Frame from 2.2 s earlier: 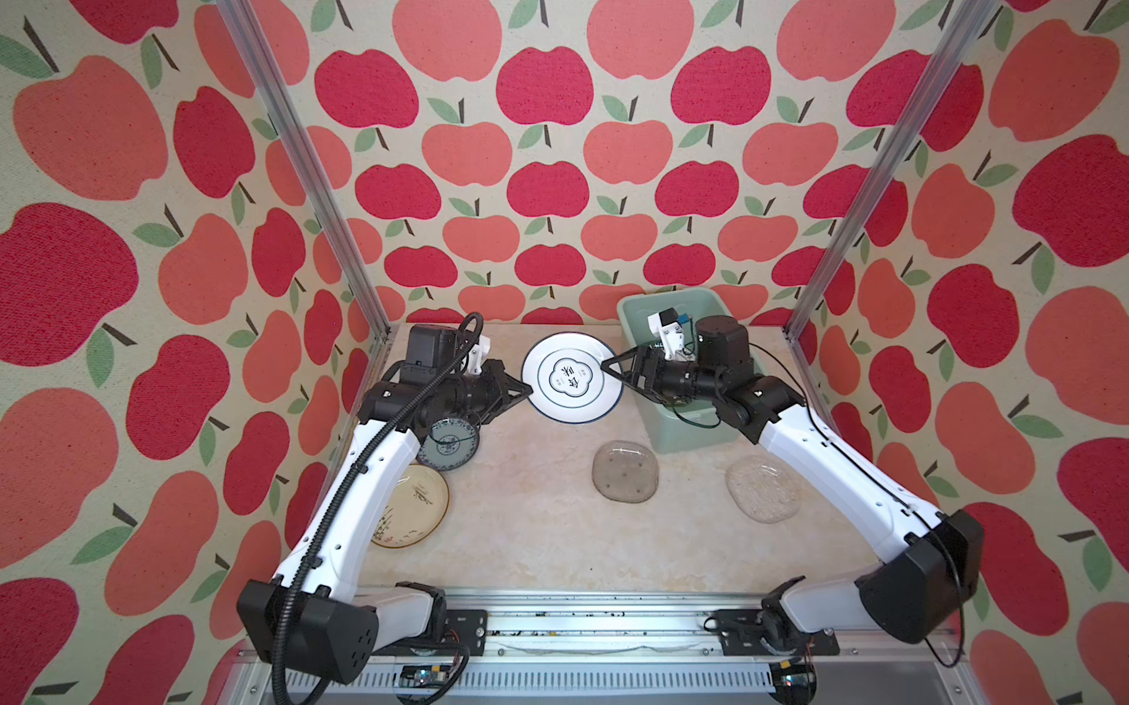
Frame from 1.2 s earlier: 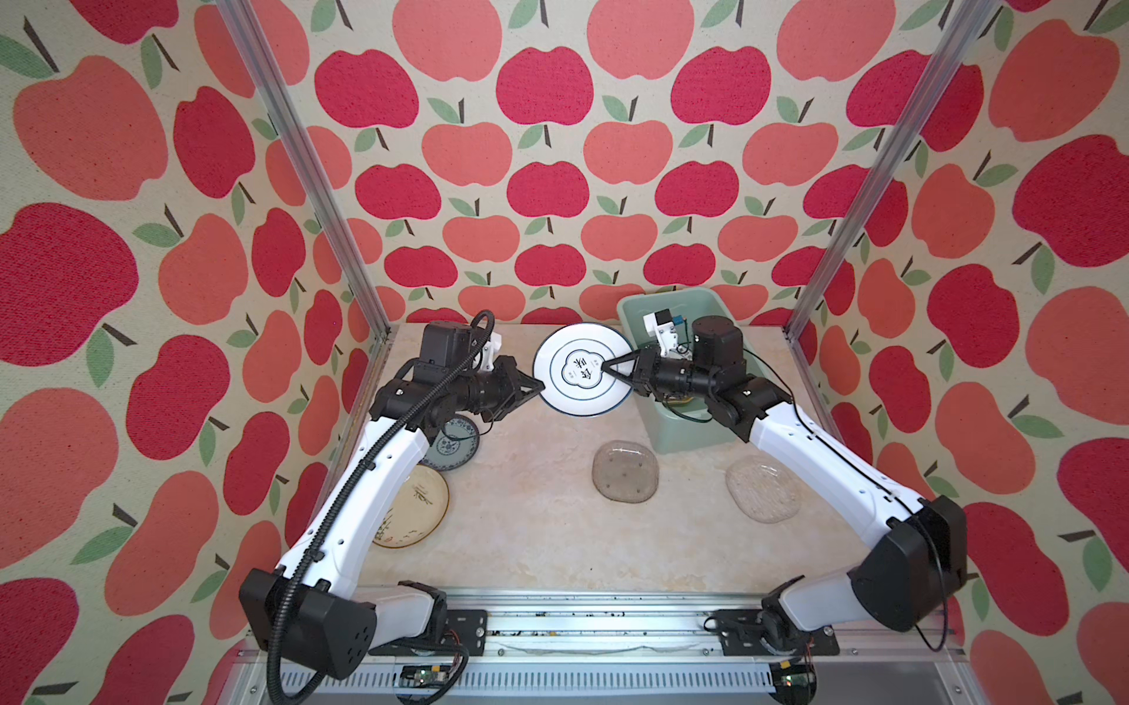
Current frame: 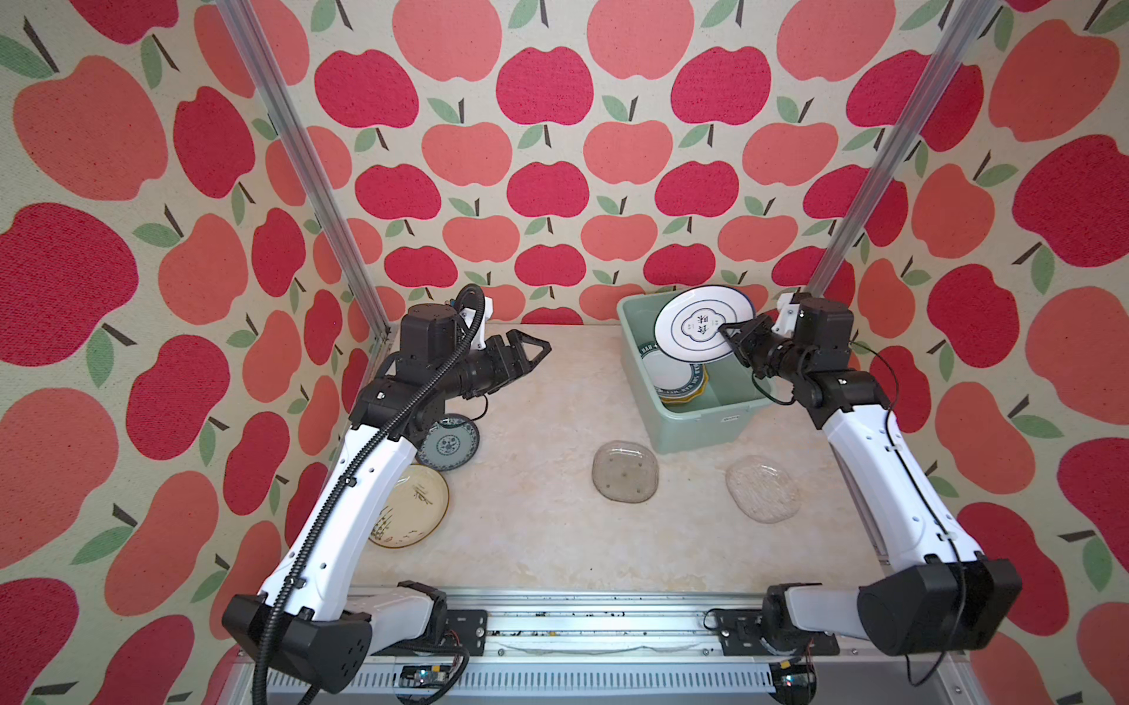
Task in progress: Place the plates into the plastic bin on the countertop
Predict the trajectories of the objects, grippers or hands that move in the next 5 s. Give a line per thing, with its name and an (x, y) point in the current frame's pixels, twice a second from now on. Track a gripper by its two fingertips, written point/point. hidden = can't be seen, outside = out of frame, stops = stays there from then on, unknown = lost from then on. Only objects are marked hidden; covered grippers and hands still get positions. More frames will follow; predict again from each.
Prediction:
white plate with black rim: (704, 323) (699, 340) (678, 348) (673, 353) (673, 358) stops
robot's left gripper: (524, 362)/(549, 347) (535, 357)/(561, 343) (545, 354)/(570, 339) (548, 350)/(572, 335) (550, 354)/(575, 338) (551, 354)/(576, 338) (554, 357)/(578, 341) (554, 356)/(578, 340) (539, 343)/(565, 328) (489, 371)/(521, 353) (427, 454)/(461, 422)
robot's right gripper: (721, 327)/(723, 331) (719, 341)/(722, 345) (691, 343)/(695, 346) (686, 352)/(690, 354) (683, 350)/(691, 355) (679, 359)/(691, 367) (675, 368)/(694, 379) (674, 358)/(702, 372) (671, 353)/(704, 366) (669, 315)/(700, 325) (635, 382)/(660, 383)

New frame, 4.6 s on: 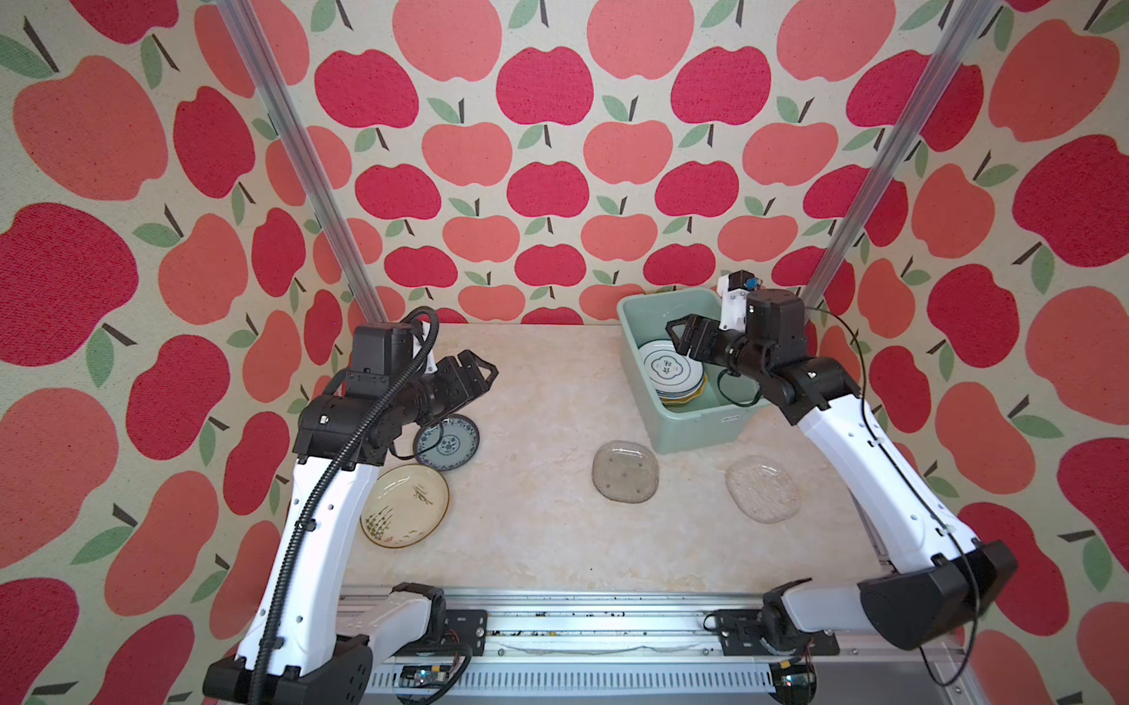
cream plate with leaf pattern: (404, 506) (404, 506) (404, 506) (404, 506) (401, 506) (406, 508) (427, 511) (461, 507) (498, 500) (508, 499) (508, 499)
robot's left gripper: (463, 393)/(496, 370) (414, 471)/(450, 437) (365, 496)/(415, 450) (352, 492)/(408, 451) (347, 495)/(403, 452) (347, 498)/(403, 455) (349, 498)/(404, 455) (354, 499)/(409, 457) (386, 498)/(436, 460) (434, 501)/(480, 469) (443, 502)/(488, 471)
robot's right gripper: (668, 326)/(697, 333) (603, 396)/(628, 393) (472, 439)/(499, 439) (446, 481)/(470, 487) (419, 502)/(436, 508) (424, 504)/(440, 510) (447, 505)/(464, 511) (485, 502)/(502, 508) (540, 486)/(557, 494) (538, 477)/(558, 483) (542, 486)/(560, 491)

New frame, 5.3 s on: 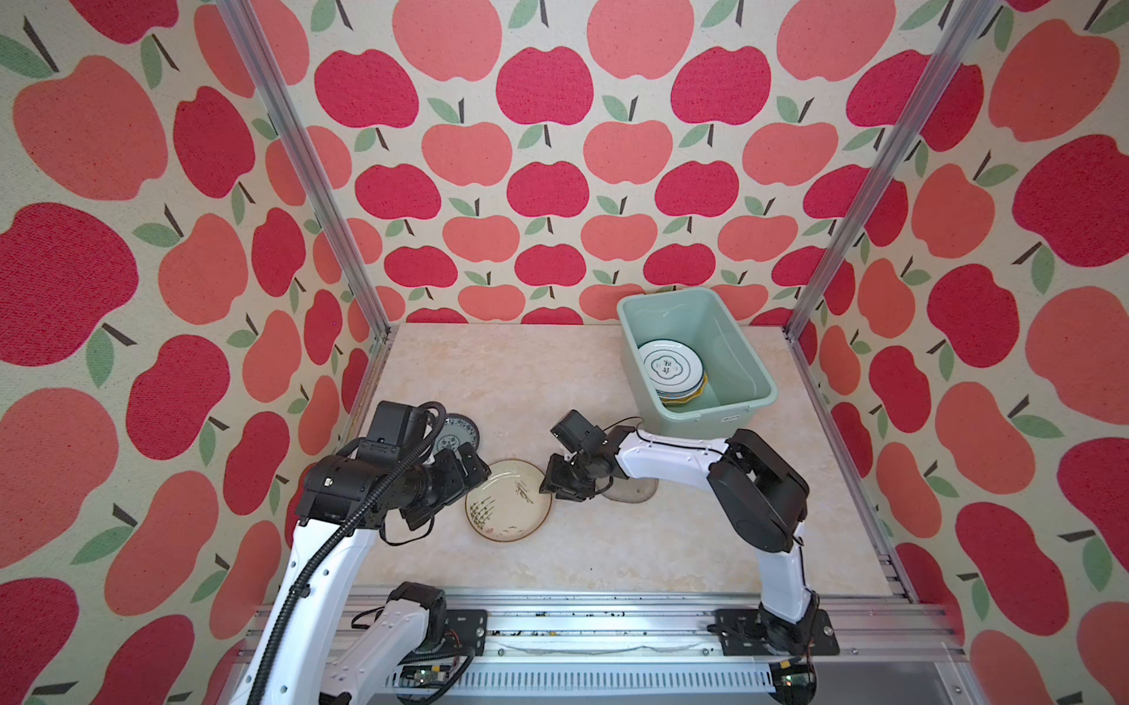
cream plate with leaf pattern: (508, 499) (508, 494) (514, 480) (527, 469) (540, 459) (553, 448) (557, 445) (562, 442) (567, 439) (571, 439) (640, 358)
robot's left gripper: (445, 502)/(489, 471) (446, 501)/(490, 470) (445, 499)/(489, 468) (460, 481)/(498, 462) (496, 466)/(527, 455) (512, 460)/(529, 456) (516, 456)/(521, 455) (525, 458)/(530, 456) (529, 457)/(533, 455) (523, 446)/(550, 435) (485, 366)/(533, 364)
robot's right gripper: (540, 490)/(556, 496) (544, 494)/(548, 496) (550, 491)/(553, 493) (577, 444)/(580, 446) (594, 454)/(596, 455) (594, 455)/(596, 456) (594, 457)/(596, 458) (585, 442)/(594, 447) (578, 435)/(581, 437) (586, 432)/(589, 435) (657, 362)/(660, 368)

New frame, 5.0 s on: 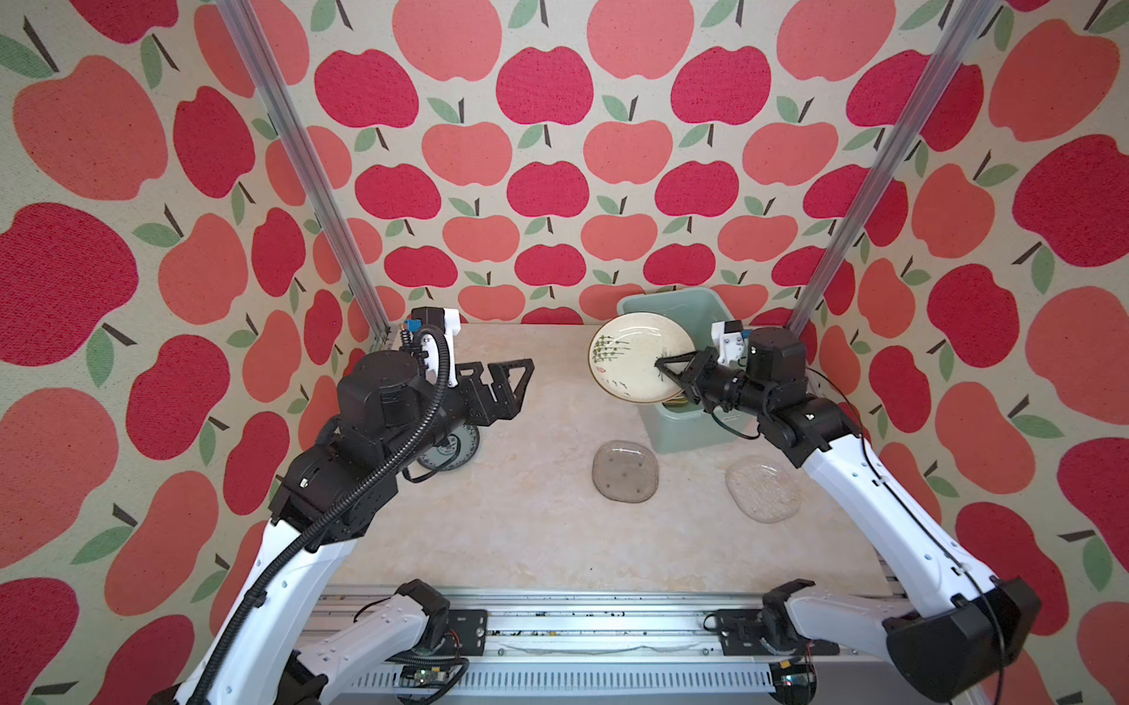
cream plate with leaf pattern: (640, 358) (684, 325) (684, 338) (677, 353) (674, 361) stops
robot's left gripper: (485, 366)/(533, 364) (519, 335)/(568, 344) (522, 350)/(570, 363) (531, 355)/(578, 368) (533, 349)/(580, 362) (532, 352)/(578, 364) (530, 347)/(576, 358) (528, 347)/(574, 358) (489, 354)/(537, 358) (427, 390)/(470, 366) (411, 478)/(440, 436)
robot's right gripper: (657, 362)/(660, 368) (698, 335)/(700, 342) (696, 345)/(700, 351) (690, 356)/(694, 362) (690, 365)/(694, 371) (682, 365)/(688, 375) (677, 364)/(691, 383) (679, 358)/(700, 383) (682, 316)/(714, 341) (626, 346)/(654, 354) (520, 395)/(546, 396)

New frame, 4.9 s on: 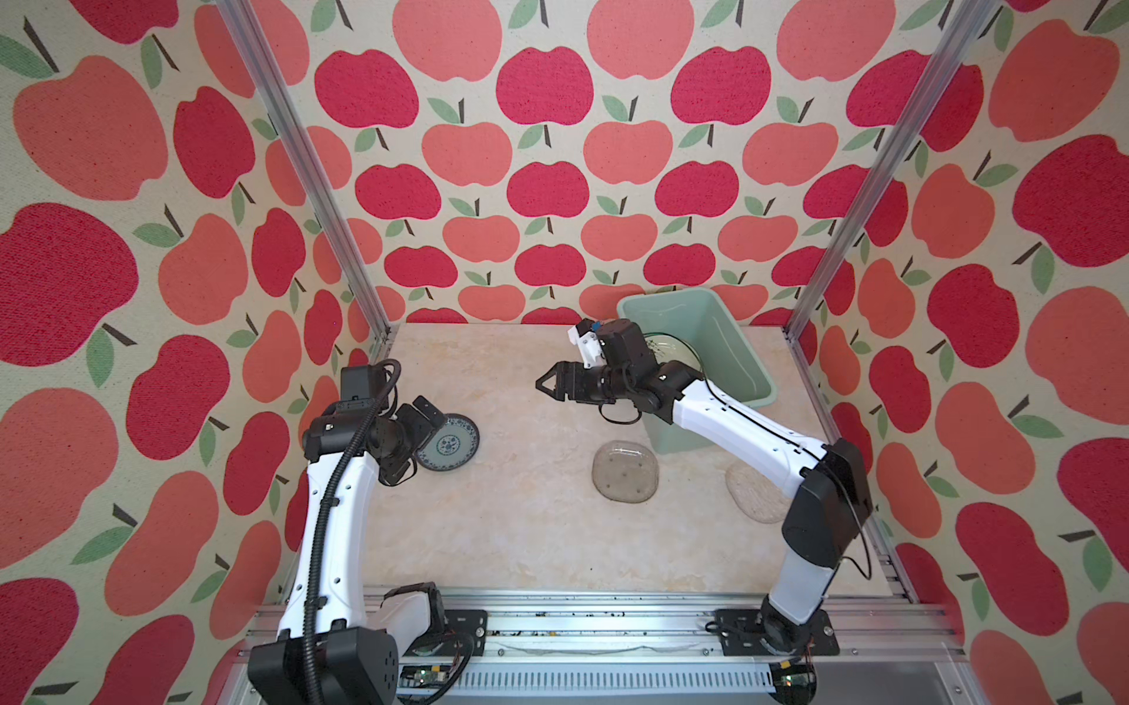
small blue patterned plate: (446, 441) (446, 441) (446, 441) (452, 440) (466, 440) (480, 439) (492, 424) (505, 414) (515, 416) (523, 410) (549, 379)
robot's left gripper: (409, 461)/(442, 421) (416, 485)/(433, 453) (418, 479)/(426, 461) (425, 474)/(429, 464) (430, 467)/(431, 464) (456, 460)/(457, 459) (468, 445)/(469, 444) (480, 439)/(481, 437) (493, 444)/(494, 443) (491, 447)/(496, 437) (490, 423)/(498, 407)
robot's right gripper: (536, 384)/(561, 388) (494, 438)/(521, 422) (515, 451)/(543, 437) (523, 444)/(550, 432) (525, 441)/(553, 431) (528, 436)/(556, 430) (534, 439)/(559, 446) (526, 423)/(542, 435) (527, 419)/(531, 422) (533, 414)/(535, 416) (552, 386)/(554, 388)

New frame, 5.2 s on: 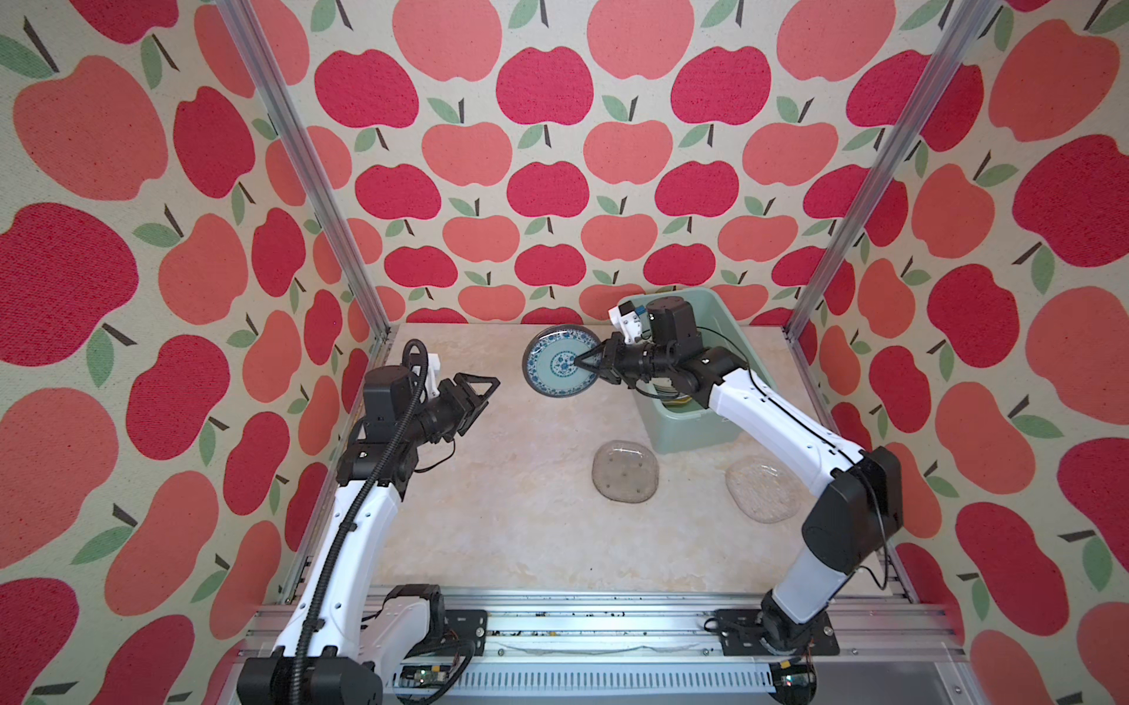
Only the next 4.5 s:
small blue patterned plate: (563, 361) (635, 349) (694, 342) (696, 356) (686, 366) (674, 367) stops
robot's left gripper: (487, 400)/(497, 381) (521, 367)/(538, 356) (595, 374)/(620, 377) (624, 388)/(652, 397) (624, 391)/(652, 401) (621, 392)/(650, 403) (618, 390)/(646, 400) (607, 392)/(636, 401) (574, 408)/(605, 410) (579, 447)/(609, 441)
robot's right gripper: (576, 361)/(578, 363) (669, 325)/(671, 328) (705, 348)/(708, 352) (706, 361)/(709, 364) (697, 362)/(700, 365) (691, 362)/(698, 369) (684, 363)/(692, 372) (686, 338)/(703, 351) (705, 347)/(724, 357) (735, 404)/(759, 418)

